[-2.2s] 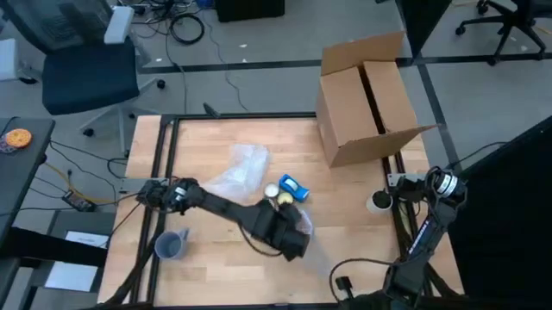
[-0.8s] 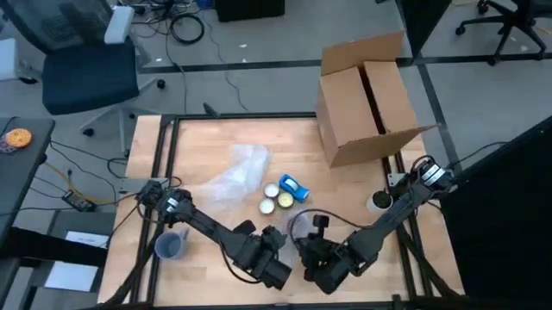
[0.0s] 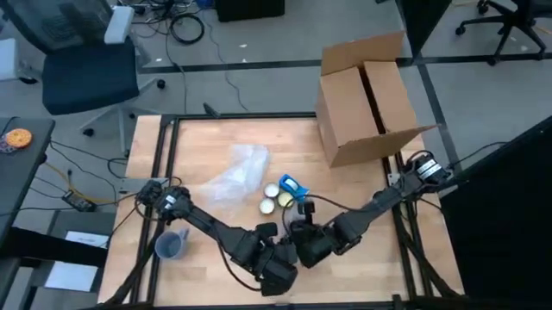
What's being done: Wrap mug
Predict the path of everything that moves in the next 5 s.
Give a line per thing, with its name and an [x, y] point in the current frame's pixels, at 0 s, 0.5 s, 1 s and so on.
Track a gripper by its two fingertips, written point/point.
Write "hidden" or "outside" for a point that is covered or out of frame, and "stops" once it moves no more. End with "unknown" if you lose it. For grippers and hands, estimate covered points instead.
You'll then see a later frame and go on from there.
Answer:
left gripper: [288, 240]/[292, 243] [292, 238]/[296, 241] [289, 243]/[294, 246] [280, 250]/[286, 254] [280, 249]/[285, 254] [285, 248]/[286, 251] [287, 240]/[288, 243] [289, 236]/[289, 239] stops
right gripper: [292, 231]/[294, 244] [290, 237]/[292, 246] [290, 240]/[292, 245] [290, 241]/[291, 245] [285, 237]/[286, 241] [276, 230]/[278, 234] [275, 227]/[277, 231] [276, 225]/[278, 229] [279, 226]/[281, 230] [283, 225]/[284, 230] [284, 224]/[287, 229]

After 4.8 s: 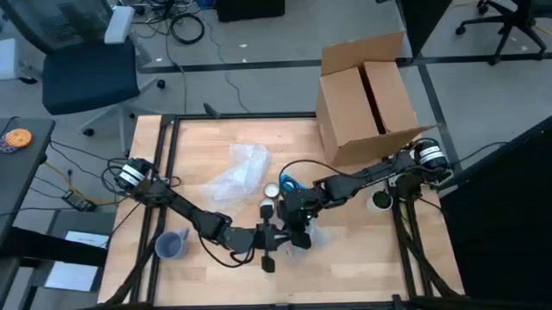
right gripper: [284, 224]/[285, 229] [285, 223]/[288, 228] [290, 219]/[296, 223] [291, 220]/[298, 228] [287, 223]/[294, 232] [285, 222]/[292, 231] [285, 223]/[291, 232] [285, 225]/[291, 235] [286, 227]/[292, 236] [287, 229]/[294, 237] [288, 224]/[296, 232]

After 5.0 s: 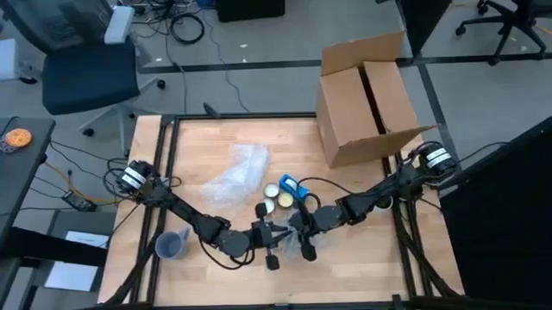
right gripper: [288, 224]/[296, 232] [292, 221]/[298, 230] [298, 214]/[300, 224] [281, 222]/[289, 228] [288, 220]/[297, 229] [298, 220]/[301, 228] [296, 216]/[300, 224] [282, 219]/[291, 226] [281, 219]/[290, 226] [284, 218]/[293, 224] [301, 201]/[303, 211]

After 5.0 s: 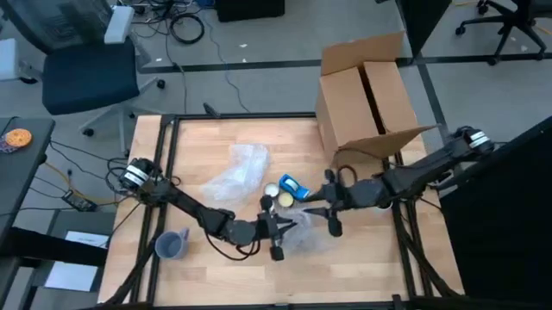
left gripper: [296, 220]/[297, 224] [297, 216]/[298, 220] [294, 212]/[297, 220] [290, 207]/[293, 222] [292, 219]/[294, 232] [282, 217]/[283, 232] [272, 216]/[272, 231] [279, 230]/[279, 242] [284, 233]/[284, 247] stops
right gripper: [301, 201]/[303, 211] [296, 218]/[297, 228] [298, 222]/[298, 231] [299, 219]/[299, 227] [302, 221]/[302, 229] [299, 222]/[300, 229] [297, 222]/[298, 228] [292, 223]/[293, 228] [292, 224]/[295, 229] stops

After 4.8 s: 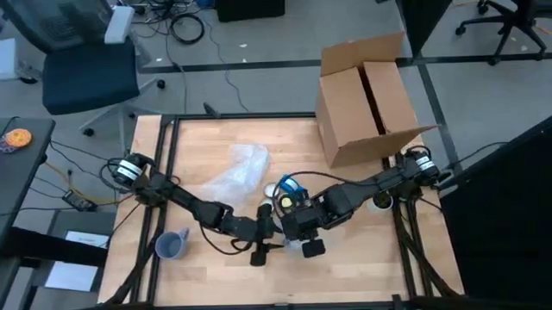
left gripper: [285, 233]/[285, 246] [286, 233]/[286, 247] [287, 233]/[287, 247] [290, 231]/[290, 245] [288, 232]/[288, 246] [281, 230]/[279, 245] [281, 231]/[277, 244] [280, 232]/[277, 245] [279, 232]/[277, 245] [279, 232]/[276, 245] [274, 229]/[271, 241]
right gripper: [291, 227]/[293, 232] [291, 228]/[294, 233] [291, 228]/[294, 233] [295, 228]/[297, 233] [292, 229]/[295, 235] [293, 228]/[295, 233] [295, 227]/[297, 232] [298, 227]/[300, 232] [294, 227]/[297, 232] [301, 226]/[304, 232] [295, 238]/[301, 239]

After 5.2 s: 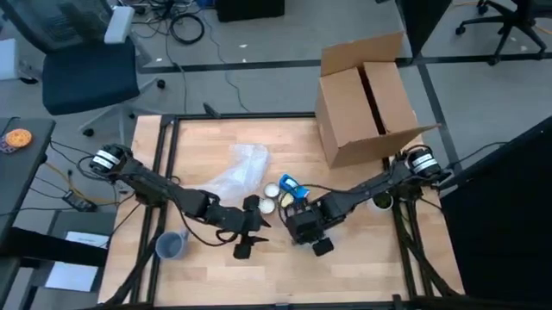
clear bubble wrap: [312, 231] [308, 234] [308, 241] [310, 248] [310, 251] [308, 253] [307, 254] [305, 253] [307, 247] stops
left gripper: [272, 227]/[269, 240] [268, 225]/[266, 239] [267, 230]/[265, 243] [267, 237]/[265, 249] [270, 241]/[268, 253] [277, 243]/[273, 254] [283, 244]/[278, 256] [286, 249]/[281, 261] [291, 244]/[288, 257] [292, 242]/[289, 254] [287, 238]/[283, 250]
right gripper: [293, 242]/[300, 242] [295, 241]/[302, 243] [294, 251]/[300, 252] [292, 264]/[297, 263] [289, 268]/[294, 267] [287, 268]/[292, 266] [284, 268]/[289, 266] [286, 269]/[291, 267] [290, 256]/[295, 256] stops

